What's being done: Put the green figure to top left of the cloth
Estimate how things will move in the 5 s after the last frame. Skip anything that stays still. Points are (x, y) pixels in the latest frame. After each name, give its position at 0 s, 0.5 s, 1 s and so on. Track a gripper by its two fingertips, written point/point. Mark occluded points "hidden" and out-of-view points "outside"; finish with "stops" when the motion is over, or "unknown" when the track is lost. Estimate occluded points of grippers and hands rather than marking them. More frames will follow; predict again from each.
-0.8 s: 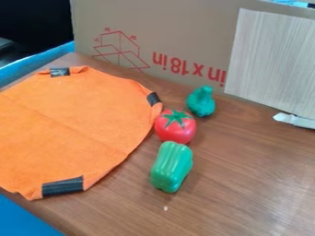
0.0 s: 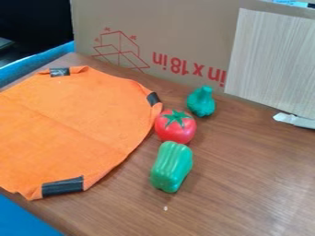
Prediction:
green toy broccoli: (201, 102) (201, 102) (201, 102) (201, 102) (201, 102) (201, 102) (201, 102) (202, 102) (212, 102) (204, 103) (150, 89)
black robot gripper: outside (154, 11)/(184, 32) (157, 34)/(184, 54) (155, 55)/(179, 77) (156, 69)/(178, 92) (173, 73)/(197, 95) (184, 86)/(210, 107) (193, 95)/(218, 116) (207, 92)/(226, 109) (200, 93)/(211, 102) (143, 81)/(156, 87)

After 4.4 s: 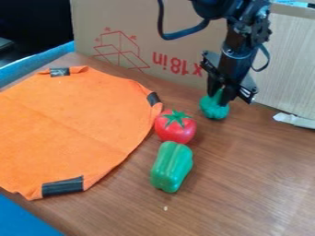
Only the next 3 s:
green toy broccoli: (215, 105) (161, 92) (107, 78) (53, 64) (31, 63) (24, 66) (40, 72)
black robot gripper: (211, 96)/(222, 105) (154, 83)/(167, 90) (97, 70)/(112, 75) (40, 57)/(58, 60) (19, 57)/(36, 59) (14, 61)/(29, 62) (32, 67)/(47, 68)

